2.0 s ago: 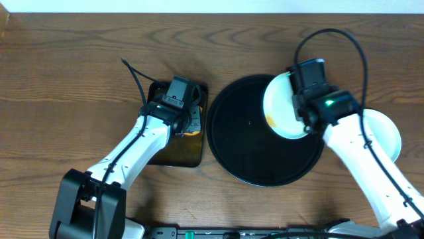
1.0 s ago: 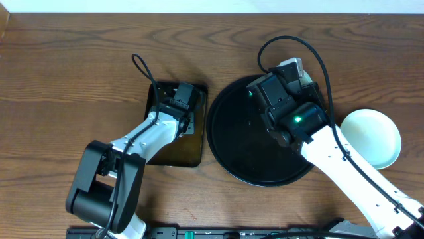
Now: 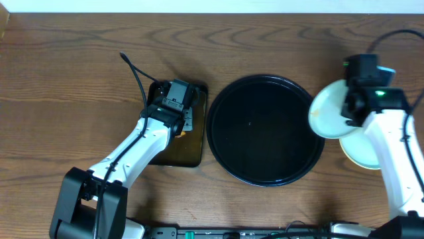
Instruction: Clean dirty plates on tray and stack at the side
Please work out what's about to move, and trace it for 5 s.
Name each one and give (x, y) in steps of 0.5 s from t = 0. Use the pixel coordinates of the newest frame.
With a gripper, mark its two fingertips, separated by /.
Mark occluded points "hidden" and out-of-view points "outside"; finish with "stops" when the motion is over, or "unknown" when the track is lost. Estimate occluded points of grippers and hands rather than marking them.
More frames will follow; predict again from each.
pale green plate: (336, 109) (353, 123) (371, 138) stops
robot's left gripper: (163, 114)/(182, 116) (165, 115)/(185, 117) (169, 115)/(182, 116) (169, 103)/(177, 103) (170, 113)/(175, 112) (169, 115)/(175, 114) (162, 116)/(175, 116) (166, 115)/(175, 115) (175, 119)/(180, 118) (172, 121)/(177, 121) (168, 120)/(176, 120)
robot's right gripper: (374, 111)/(374, 111) (398, 136)/(401, 138) (366, 126)/(376, 134) (344, 127)/(353, 133) stops

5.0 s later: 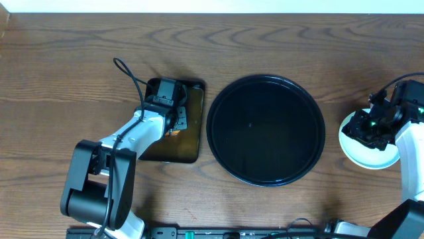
robot's left gripper: (168, 120)/(176, 120) (178, 116)/(187, 117) (170, 112)/(178, 113) (168, 116)/(176, 117) (169, 118)/(177, 118) (174, 105)/(185, 107) (149, 124)/(170, 122) (130, 147)/(155, 141) (118, 146)/(149, 142) stops
robot's right gripper: (344, 129)/(352, 134) (344, 129)/(352, 134) (344, 129)/(352, 134) (344, 129)/(352, 134) (343, 130)/(352, 135) (342, 129)/(351, 135) (307, 121)/(336, 125) (302, 122)/(335, 124) (313, 136)/(349, 138) (316, 140)/(352, 143) (316, 141)/(353, 144)

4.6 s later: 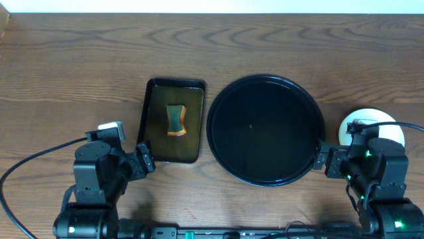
robot's left gripper: (116, 147)/(148, 143) (116, 147)/(148, 143) (116, 147)/(148, 143) (116, 147)/(148, 143) (116, 147)/(148, 143) (116, 147)/(148, 143) (114, 147)/(150, 143) (115, 149)/(150, 146) (115, 136)/(150, 135) stops
robot's right gripper: (316, 140)/(353, 143) (317, 143)/(354, 146) (319, 137)/(357, 137) (314, 131)/(350, 129) (306, 138)/(341, 135) stops

